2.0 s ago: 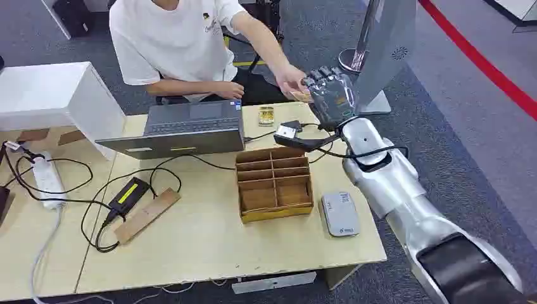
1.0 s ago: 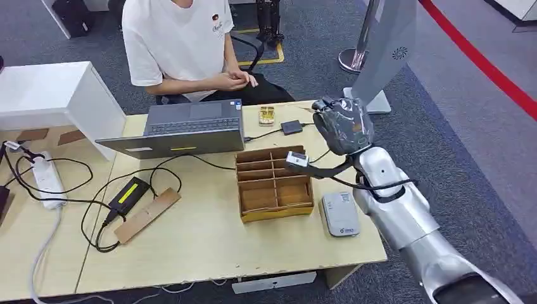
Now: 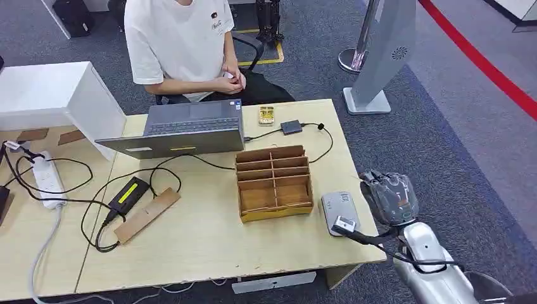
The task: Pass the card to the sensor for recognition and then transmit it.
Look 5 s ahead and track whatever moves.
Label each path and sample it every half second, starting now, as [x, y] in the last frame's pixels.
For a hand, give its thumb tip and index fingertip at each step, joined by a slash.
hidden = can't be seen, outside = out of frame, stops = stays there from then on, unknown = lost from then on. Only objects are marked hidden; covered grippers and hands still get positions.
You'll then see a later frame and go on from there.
gold printed card: [358, 178] [356, 199] [348, 185] [334, 121] [319, 56] [279, 70] [267, 101] [268, 110] [267, 112] hidden [267, 112]
grey card reader: [340, 213] [337, 213] [334, 213] [330, 213] stops
robot hand: [362, 183]/[362, 175] [360, 205]/[360, 196] [353, 192]/[352, 183] [338, 128]/[337, 117] [323, 64]/[322, 52] [281, 75]/[279, 62] [283, 124]/[274, 69] [320, 181]/[312, 134] [324, 221]/[315, 175] [313, 224]/[304, 176] [298, 213]/[291, 163]
human hand on the right: [236, 78]/[243, 84] [236, 79]/[243, 86] [250, 74]/[257, 83] [286, 60]/[290, 75] [322, 47]/[324, 67] [280, 60]/[289, 75] [268, 94]/[276, 95] [268, 102]/[274, 102] [261, 144]/[282, 144] [267, 135]/[281, 137] [263, 107]/[273, 108]

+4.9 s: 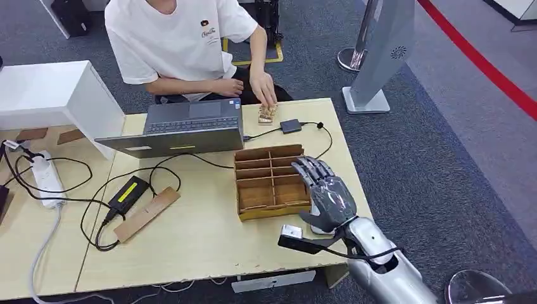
robot hand: [300, 214]/[293, 164] [289, 211]/[284, 160] [290, 215]/[286, 166] [296, 219]/[291, 172] [300, 220]/[297, 172] [303, 219]/[300, 171] [302, 216]/[302, 168] [302, 215]/[302, 170] [305, 212]/[303, 184] [306, 207]/[305, 198] [306, 207]/[305, 198]
human hand on the right: [265, 106]/[274, 106] [257, 110]/[270, 115] [257, 116]/[268, 123] [254, 118]/[264, 124] stops

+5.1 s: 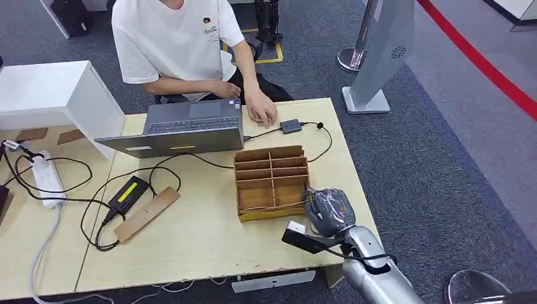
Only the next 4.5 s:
gold printed card: [294, 204] [299, 197] [297, 185] [301, 153] [304, 122] [306, 94] [299, 80] [292, 66] hidden hidden
robot hand: [306, 207]/[305, 198] [306, 199]/[305, 190] [305, 186]/[303, 176] [310, 155]/[308, 145] [316, 124]/[313, 115] [323, 102]/[322, 89] [343, 114]/[346, 83] [362, 127]/[371, 76] outside outside
human hand on the right: [252, 118]/[268, 126] [252, 118]/[268, 125] [254, 107]/[264, 117] [279, 96]/[282, 110] [303, 85]/[300, 104] [320, 74]/[313, 95] [307, 68]/[308, 81] [294, 62]/[303, 66] [277, 89]/[287, 93] [259, 116]/[270, 121]

